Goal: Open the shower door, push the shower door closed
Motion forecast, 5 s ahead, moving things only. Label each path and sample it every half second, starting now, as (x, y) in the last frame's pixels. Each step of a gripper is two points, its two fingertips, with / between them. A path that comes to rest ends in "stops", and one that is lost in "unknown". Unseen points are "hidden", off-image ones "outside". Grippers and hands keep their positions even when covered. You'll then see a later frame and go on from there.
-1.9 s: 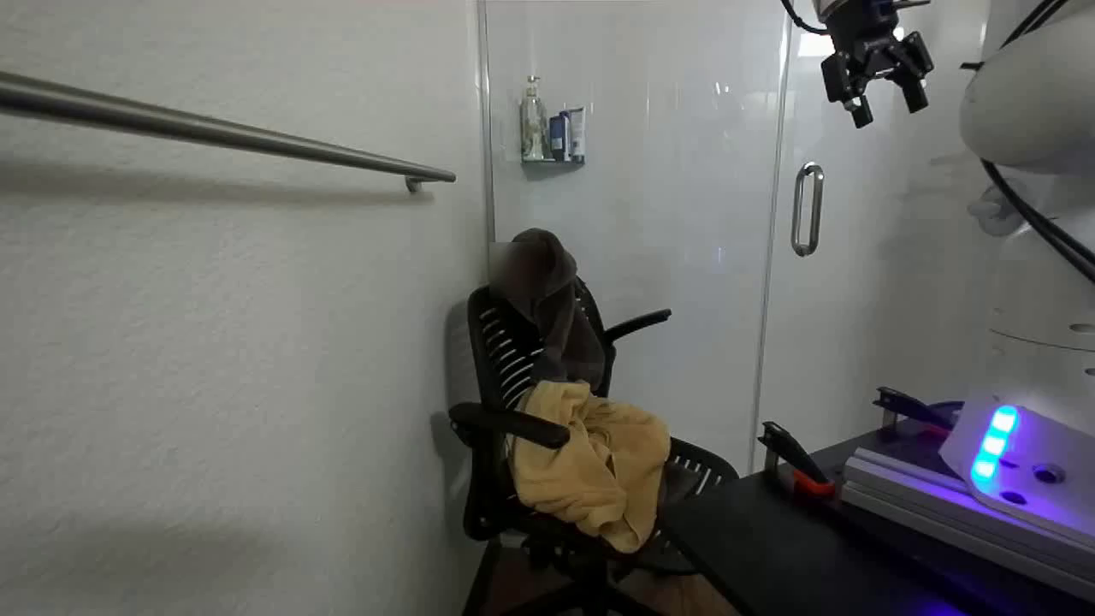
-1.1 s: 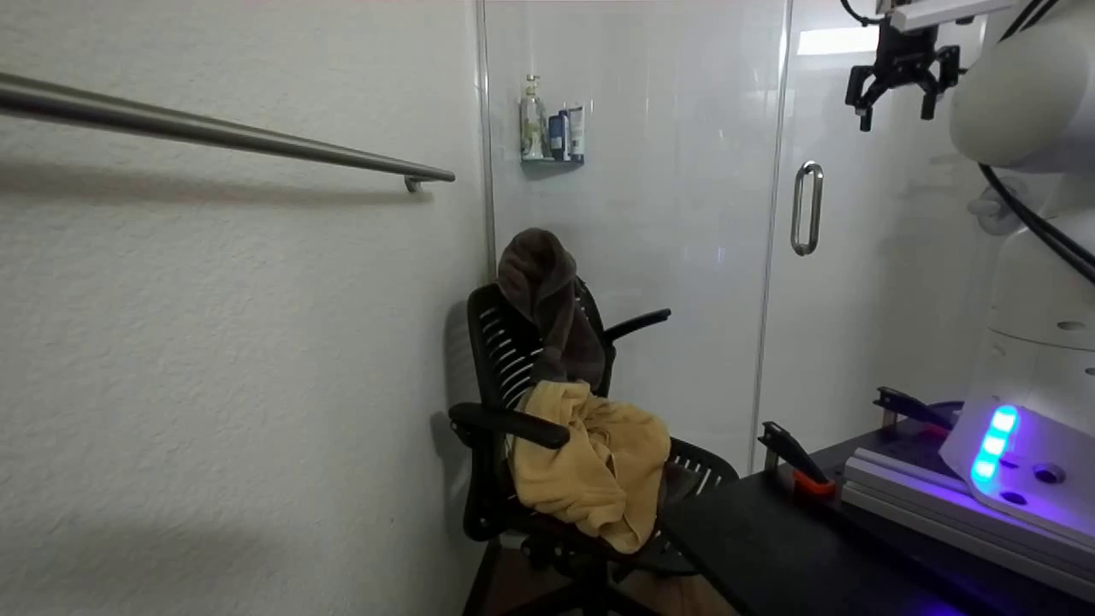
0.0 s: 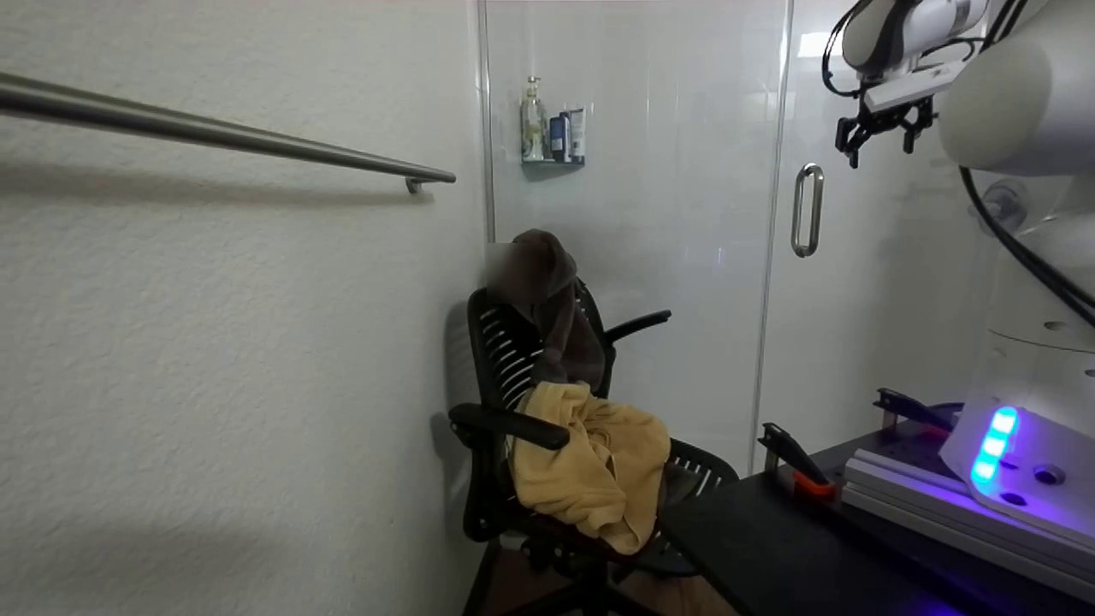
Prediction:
gripper: (903, 149)/(855, 164) (869, 155)/(825, 169) (864, 163)/(823, 173) (890, 175)/(850, 187) (887, 179)/(846, 189) (850, 174)/(813, 183) (839, 181)/(806, 189) (823, 186)/(808, 190) (821, 186)/(812, 189) (829, 184)/(819, 188) (844, 180)/(834, 186)

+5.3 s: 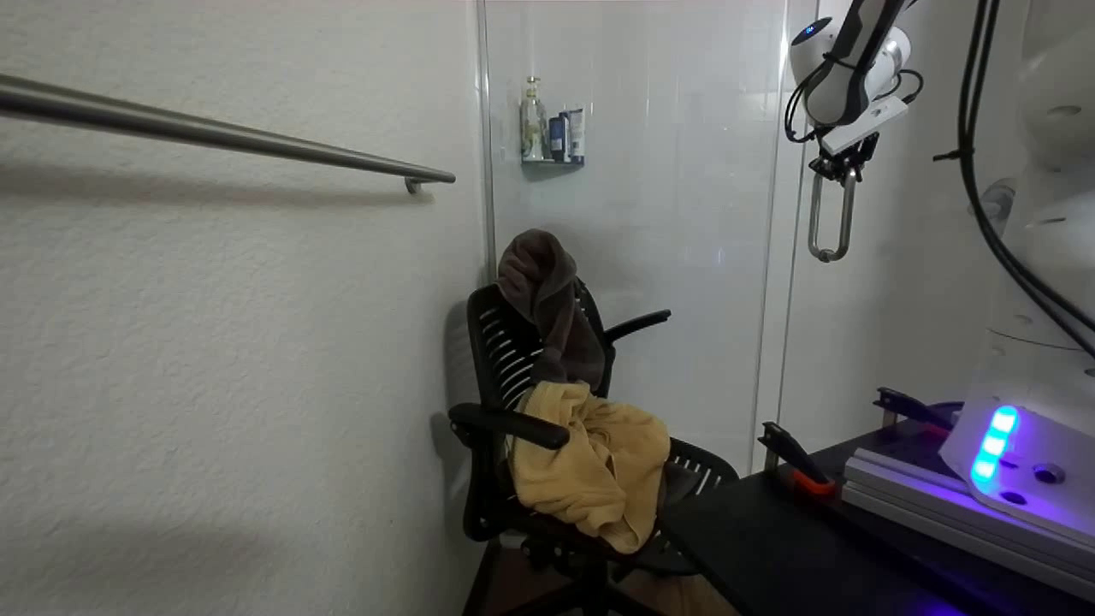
glass shower door: (891, 229) (903, 229) (912, 229) stops
gripper: (854, 179)/(844, 185) (875, 176)/(865, 183) (894, 174)/(884, 181) (904, 174)/(893, 181) (909, 176)/(889, 189) (913, 140)/(879, 166) (909, 105)/(876, 135) (943, 66)/(916, 97) (934, 64)/(905, 93) (924, 76)/(895, 105) (881, 106)/(857, 132)

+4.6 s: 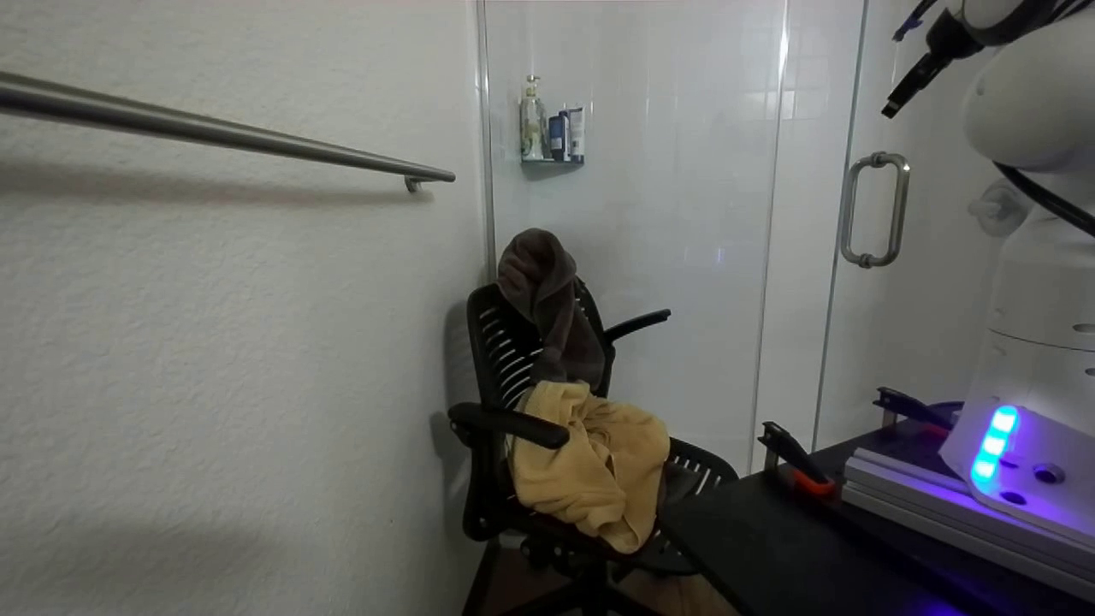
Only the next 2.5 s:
glass shower door: (919, 229) (913, 229) (906, 229) (886, 229) (876, 229) (876, 229)
gripper: (915, 84)/(887, 112) (876, 109)/(852, 134) (857, 112)/(834, 136) (835, 100)/(814, 127) (827, 105)/(808, 131) (807, 132)/(799, 154)

